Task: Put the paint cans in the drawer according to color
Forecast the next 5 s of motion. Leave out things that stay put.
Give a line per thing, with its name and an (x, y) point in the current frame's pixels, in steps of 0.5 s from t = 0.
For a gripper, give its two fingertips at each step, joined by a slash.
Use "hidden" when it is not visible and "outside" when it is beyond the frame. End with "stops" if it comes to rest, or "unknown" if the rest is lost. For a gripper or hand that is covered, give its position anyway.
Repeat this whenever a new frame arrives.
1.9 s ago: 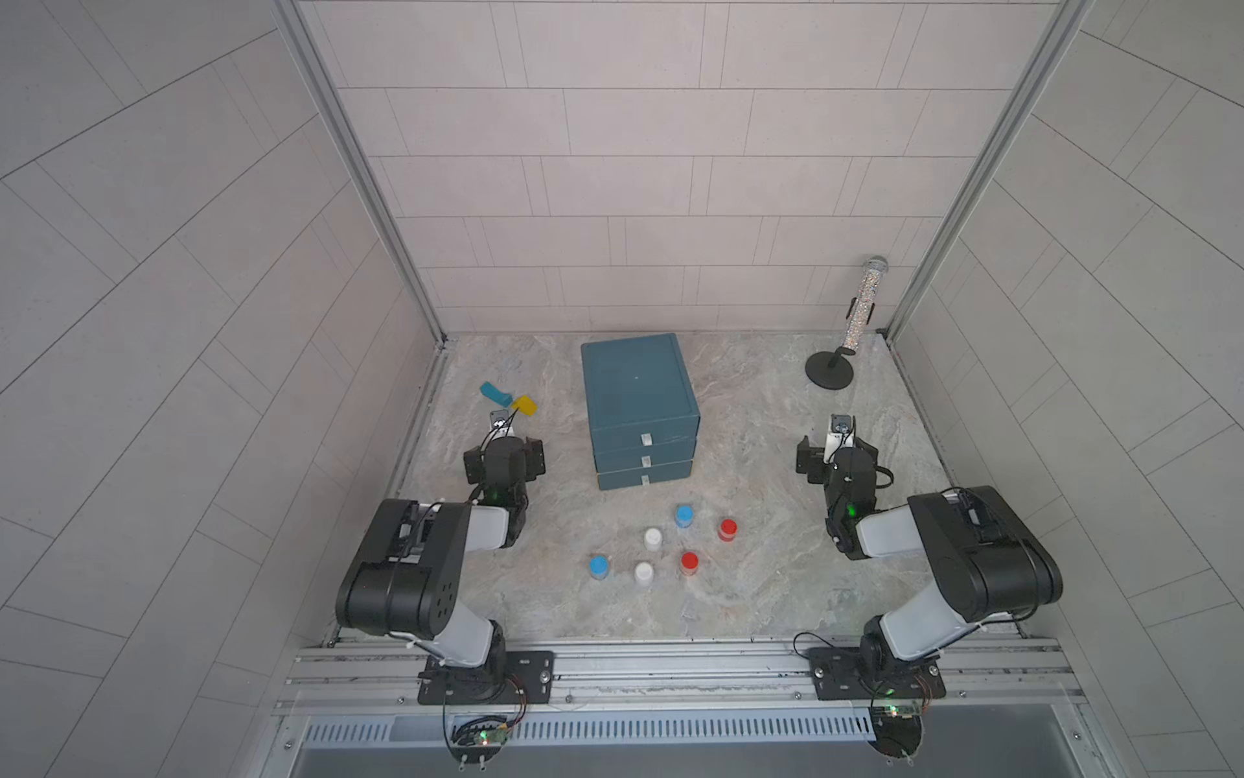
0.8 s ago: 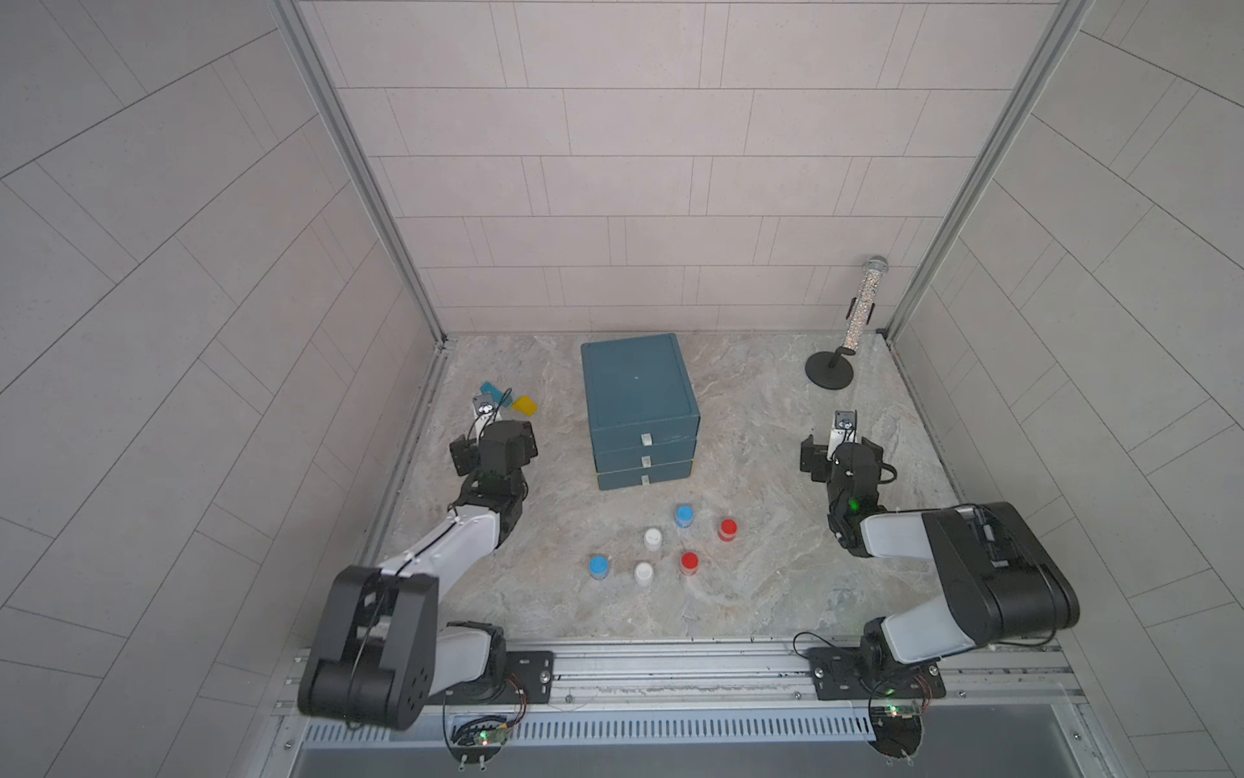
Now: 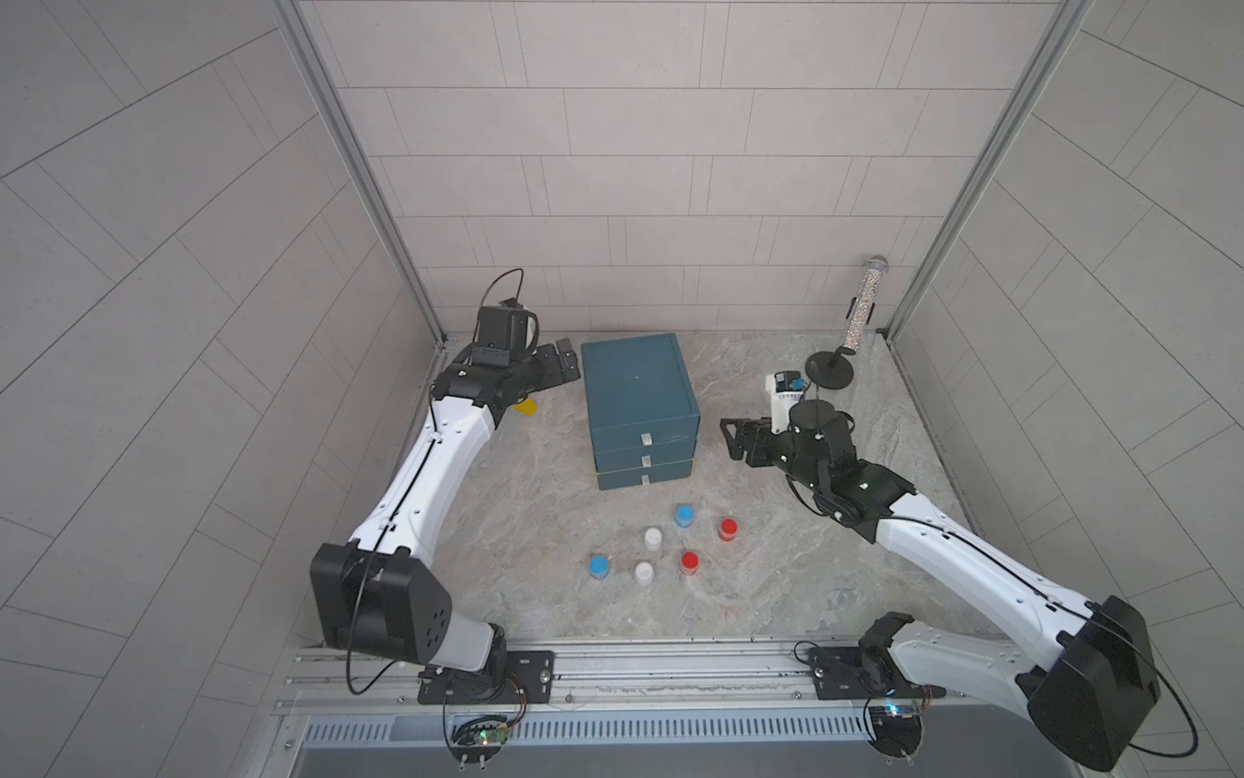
left gripper: (554, 350)/(573, 360) (589, 364)/(606, 387) stops
right gripper: (723, 430)/(754, 416) (671, 442)/(692, 426) (673, 416)/(692, 403) (657, 430)/(678, 416) (651, 424)/(667, 416) (651, 426)/(657, 420) (661, 438)/(667, 432) (671, 451)/(676, 445) (680, 463)/(686, 457) (714, 486)/(724, 474) (732, 507)/(743, 490)

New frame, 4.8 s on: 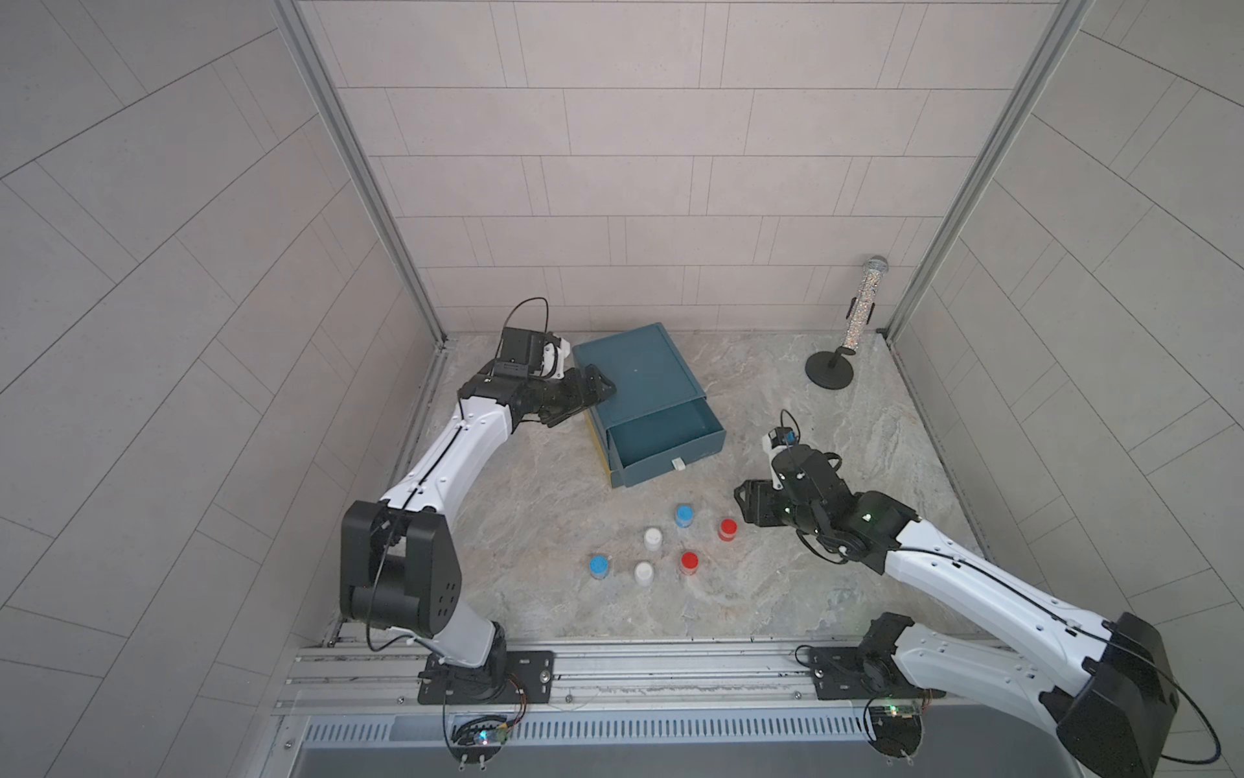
red paint can: (727, 529) hidden hidden hidden hidden hidden (717, 395) (690, 414) hidden hidden (692, 438)
right gripper: (735, 500)/(746, 484) (728, 517)/(738, 498) (721, 533)/(729, 513) (721, 537)/(728, 519) (723, 535)/(730, 519) (718, 483)/(727, 466) (711, 418)/(722, 399) (684, 427)/(694, 408) (684, 440)/(694, 422) (684, 443)/(695, 425) (709, 428)/(719, 407)

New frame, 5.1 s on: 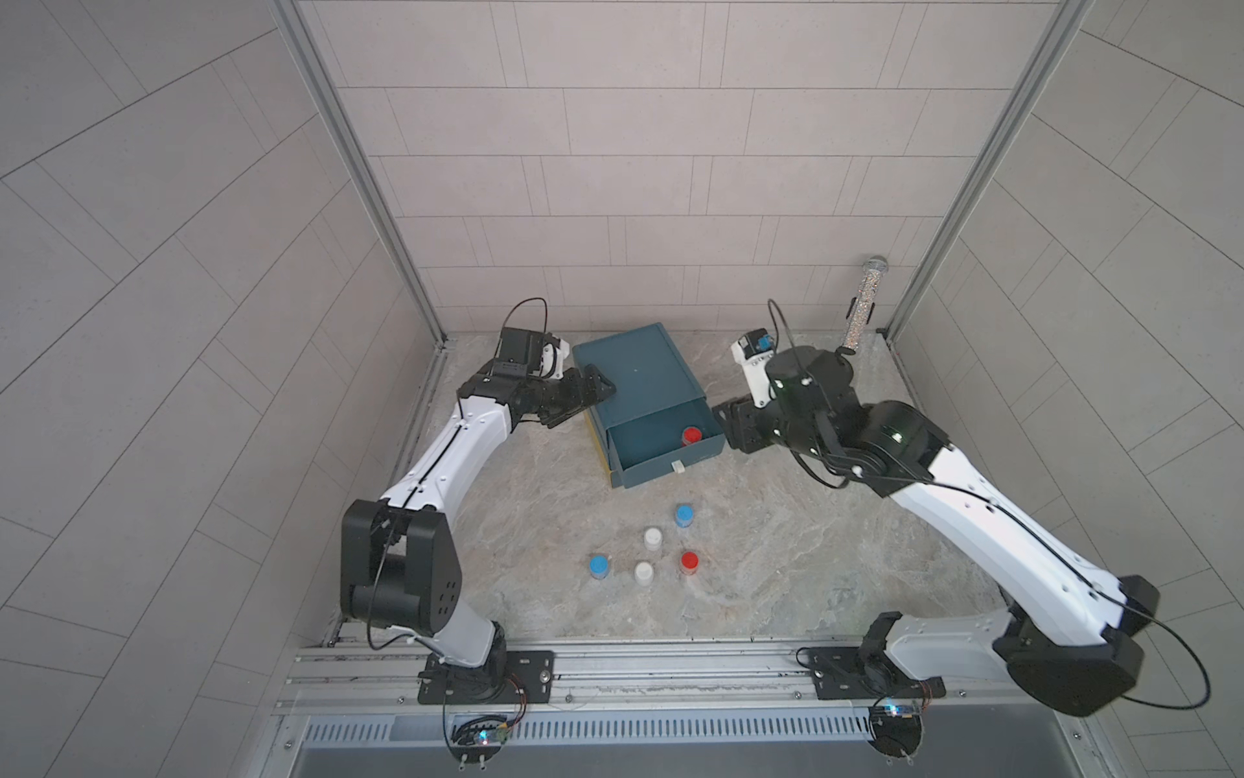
red paint can: (690, 562) (690, 562) (690, 562) hidden hidden hidden (723, 480) (688, 414) hidden hidden hidden
right gripper: (715, 424)/(725, 403) (704, 513)/(710, 490) (693, 569)/(699, 547) (684, 573)/(695, 552) (682, 572)/(694, 554) (682, 562)/(694, 545) (709, 488)/(731, 475) (678, 420)/(696, 407) (660, 438)/(675, 423) (641, 455)/(655, 440) (638, 455)/(655, 436)

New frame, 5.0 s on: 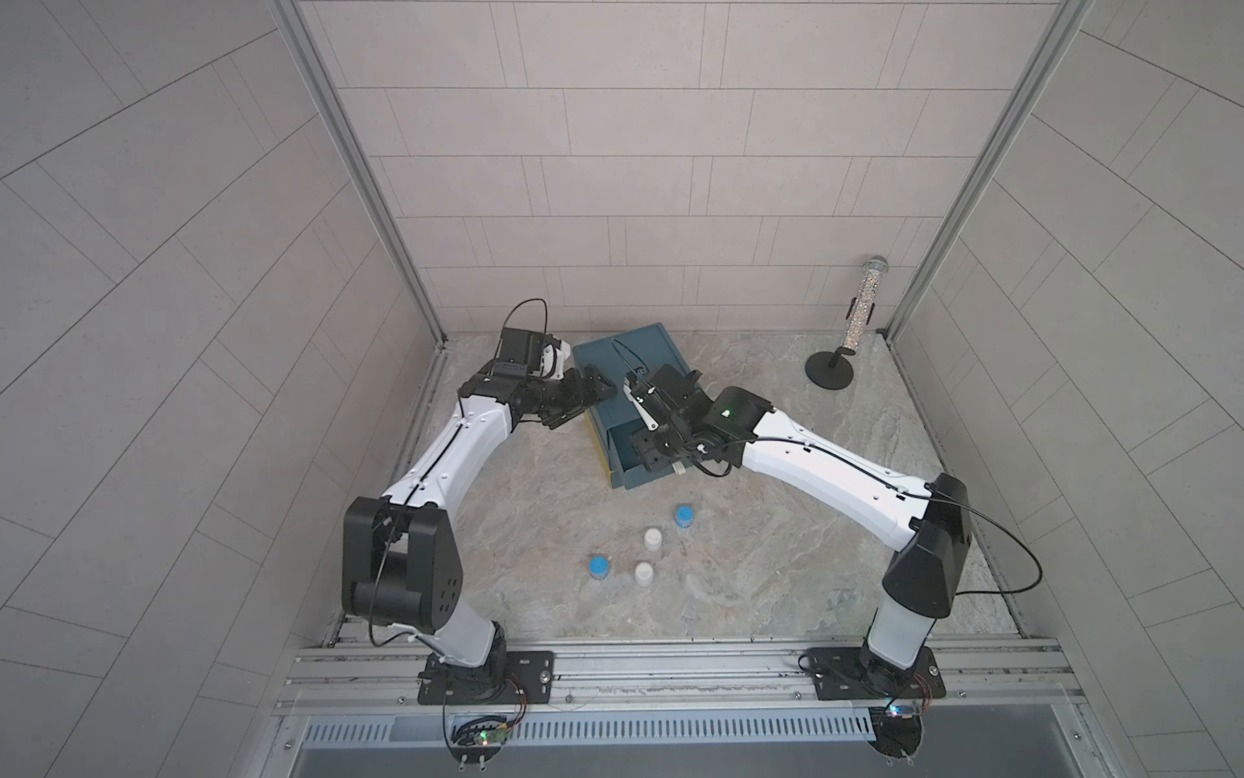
right gripper: (638, 455)/(655, 436) (735, 445)/(739, 424) (710, 448)/(715, 435) (688, 434)/(694, 427) (677, 440)/(686, 432) (668, 451)/(679, 443) (657, 451)/(666, 445) (656, 454)/(663, 448) (664, 461)/(670, 456) (681, 478)/(688, 473) (695, 510)/(712, 499)

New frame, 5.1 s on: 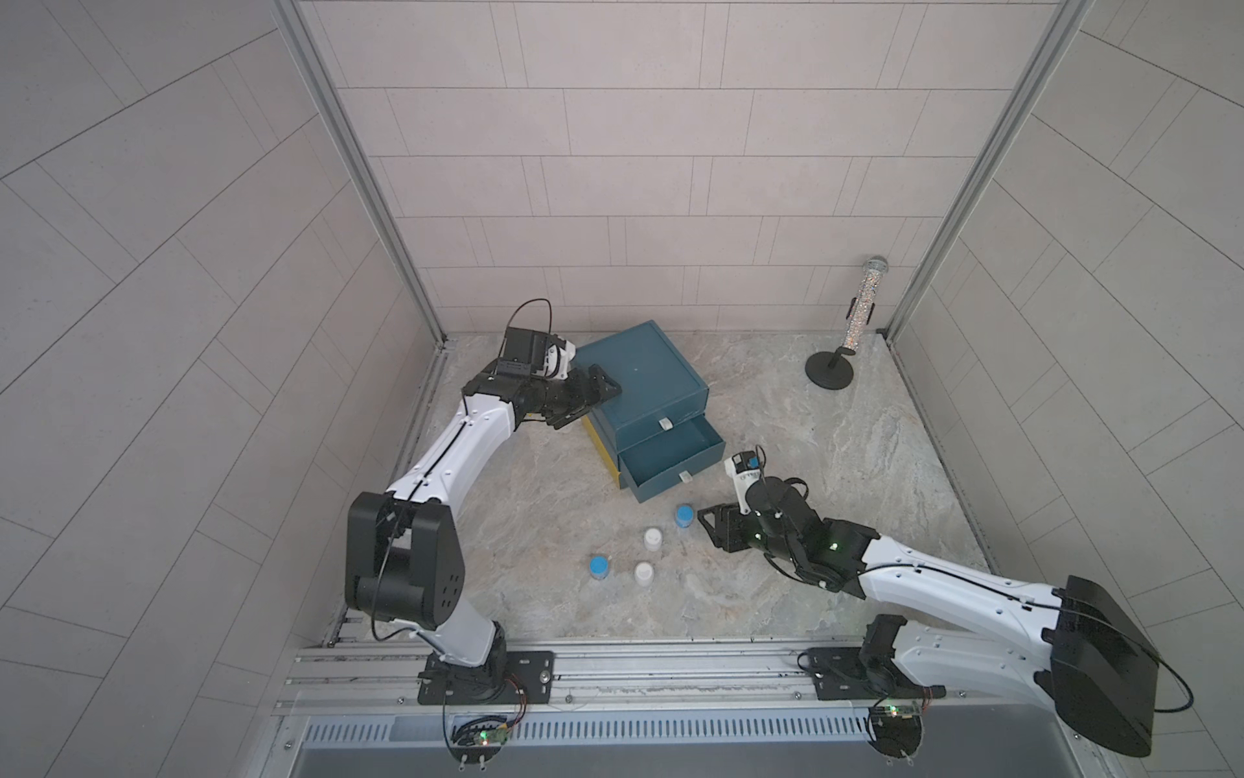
blue paint can: (684, 515) (684, 515) (684, 515) (684, 515) (684, 515) (684, 513) (702, 504) (710, 458) (709, 430) (698, 432) (695, 439)
right gripper: (698, 517)/(717, 506) (684, 529)/(706, 515) (676, 520)/(699, 509) (673, 517)/(696, 508) (674, 517)/(696, 510) (676, 519)/(694, 510) (692, 510)/(711, 500) (700, 465)/(720, 454) (699, 438)/(719, 426) (680, 453)/(699, 440) (654, 490)/(674, 477)

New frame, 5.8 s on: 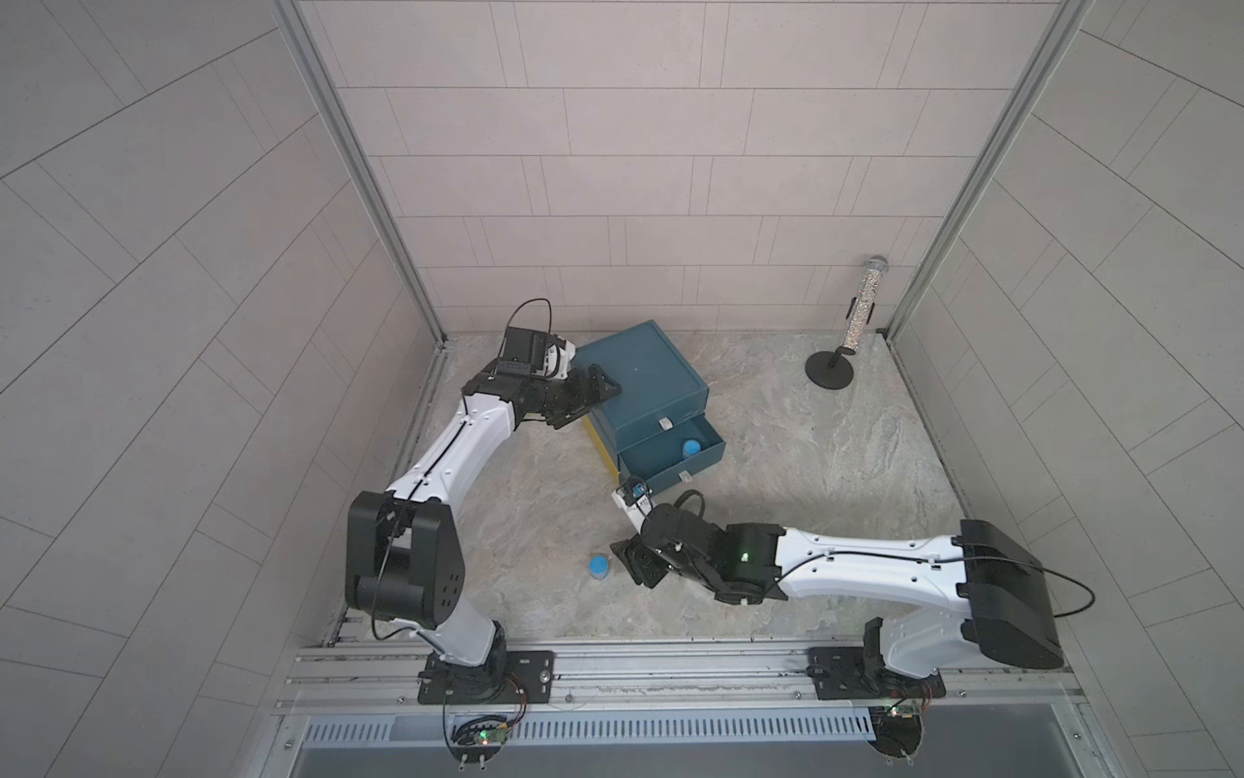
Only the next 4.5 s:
blue paint can: (599, 566) hidden hidden hidden hidden hidden (661, 450) (661, 451) hidden (659, 465)
right gripper: (612, 550)/(634, 535) (579, 576)/(606, 558) (585, 572)/(610, 558) (589, 574)/(608, 560) (590, 558)/(610, 544) (615, 511)/(634, 498) (652, 457)/(671, 445) (652, 463)/(670, 451) (662, 460)/(683, 448) (682, 447)/(704, 434)

